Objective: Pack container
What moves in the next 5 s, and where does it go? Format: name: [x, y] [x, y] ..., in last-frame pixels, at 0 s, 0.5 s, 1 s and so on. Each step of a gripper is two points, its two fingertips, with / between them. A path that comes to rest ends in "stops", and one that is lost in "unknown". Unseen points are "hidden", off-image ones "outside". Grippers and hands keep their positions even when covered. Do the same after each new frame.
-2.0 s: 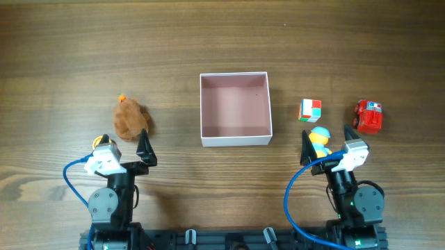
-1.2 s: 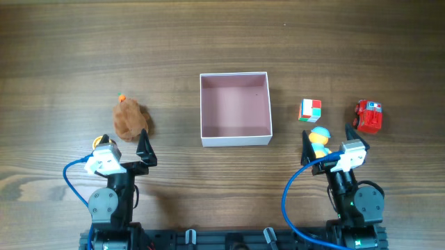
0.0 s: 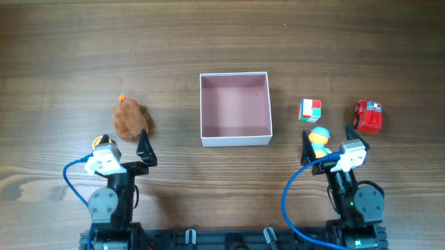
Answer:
red toy truck: [368, 117] [368, 117] [368, 117] hidden [368, 117] [367, 116] [366, 116] [339, 102] [249, 88] [249, 98] [253, 101]
robot's left gripper: [108, 137]/[143, 132] [108, 137]/[143, 132] [108, 137]/[143, 132] [103, 130]/[140, 121] [102, 125]/[139, 114] stops
robot's right gripper: [306, 131]/[343, 125] [306, 131]/[343, 125] [309, 128]/[347, 122] [329, 98]/[372, 101] [367, 93]/[402, 111] [356, 107]/[385, 118] [364, 111]/[376, 116] [342, 80]/[357, 83] [245, 91]/[258, 93] [240, 91]/[257, 93] [238, 89]/[243, 88]

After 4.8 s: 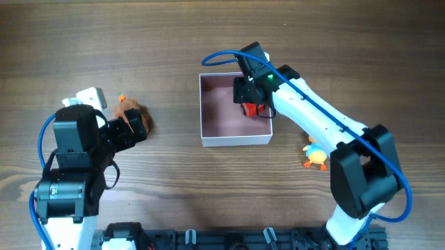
red toy truck: [252, 101] [254, 101] hidden hidden [258, 99] [258, 98] [258, 98] [258, 98] [258, 98] [258, 98] [262, 99]
multicolored puzzle cube: hidden [310, 110] [310, 110] [310, 110] [310, 110] [310, 110] [309, 111] [307, 112] [264, 88] hidden hidden
robot's right gripper: [239, 92]/[260, 93] [235, 100]/[237, 100] [241, 93]/[247, 91] [238, 98]/[241, 96] [236, 99]/[245, 96] [314, 72]/[352, 81] [293, 109]/[323, 114] [300, 110]/[314, 113] [267, 53]/[286, 51] [228, 94]/[243, 92] [242, 92]/[256, 94]

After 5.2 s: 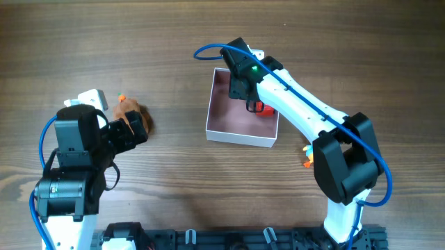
white box with pink interior: [244, 108] [244, 108] [240, 107] [233, 107] stops
red toy truck: [265, 101] [265, 101] [260, 100] [254, 99] [249, 97] [249, 97] hidden hidden [252, 97] stops
multicolored puzzle cube: hidden [242, 93] [239, 92] [232, 91] [227, 91] [227, 91] [228, 92] hidden hidden [234, 90] [234, 90]
robot's right gripper: [240, 89]/[255, 91] [238, 90]/[258, 91] [298, 92]/[298, 92] [271, 88]/[273, 89] [272, 85]/[275, 86] [211, 82]/[211, 82] [214, 85]/[214, 85] [216, 89]/[216, 88] [220, 89]/[222, 88] [274, 61]/[314, 66] [301, 130]/[334, 140]

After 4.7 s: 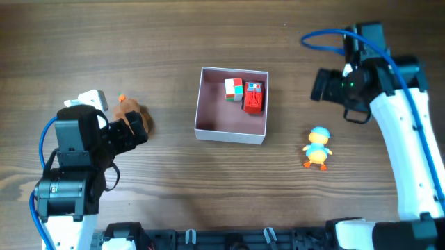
yellow duck toy with blue cap: [318, 148] [315, 148] [307, 135] [271, 83] [219, 89] [216, 98] [215, 96] [214, 96] [210, 97] stops
robot's left gripper: [103, 129]/[140, 117] [103, 129]/[140, 118] [103, 130]/[140, 118] [103, 130]/[140, 119] [103, 130]/[140, 119] [103, 130]/[140, 119] [103, 131]/[140, 119] [103, 132]/[140, 120] [103, 132]/[140, 121] [88, 122]/[127, 106] [113, 129]/[143, 116]
robot's right gripper: [319, 92]/[358, 103] [300, 140]/[329, 148] [314, 143]/[314, 143] [277, 66]/[278, 66] [219, 88]/[219, 88] [204, 95]/[222, 95] [288, 71]/[291, 72] [268, 88]/[270, 89] [263, 87]/[265, 87] [306, 92]/[344, 98] [324, 100]/[365, 109]

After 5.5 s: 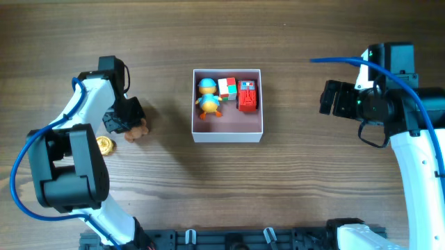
brown plush animal: [131, 121] [187, 97] [232, 110] [230, 119] stops
robot's left gripper: [131, 133]/[136, 131] [188, 84]/[195, 88] [219, 118]/[224, 125] [208, 100]/[224, 128] [67, 127]/[105, 106] [86, 161]/[111, 137] [91, 160]/[115, 138] [99, 155]/[109, 145] [104, 126]/[116, 117] [240, 102]/[250, 113] [234, 111]/[251, 129]

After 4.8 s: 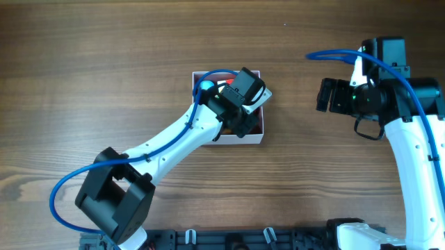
robot's left gripper: [237, 114]/[248, 126] [213, 99]/[240, 120] [84, 111]/[122, 98] [91, 136]/[131, 125] [98, 159]/[138, 151] [89, 165]/[128, 152] [89, 165]/[128, 152] [89, 165]/[128, 152] [89, 165]/[128, 152] [96, 161]/[136, 154] [128, 130]/[164, 138]
robot's right gripper: [321, 99]/[361, 107] [321, 99]/[361, 107] [310, 98]/[347, 106] [331, 116]/[371, 125] [339, 140]/[379, 150] [339, 140]/[379, 150] [318, 136]/[356, 133] [313, 128]/[349, 127] stops

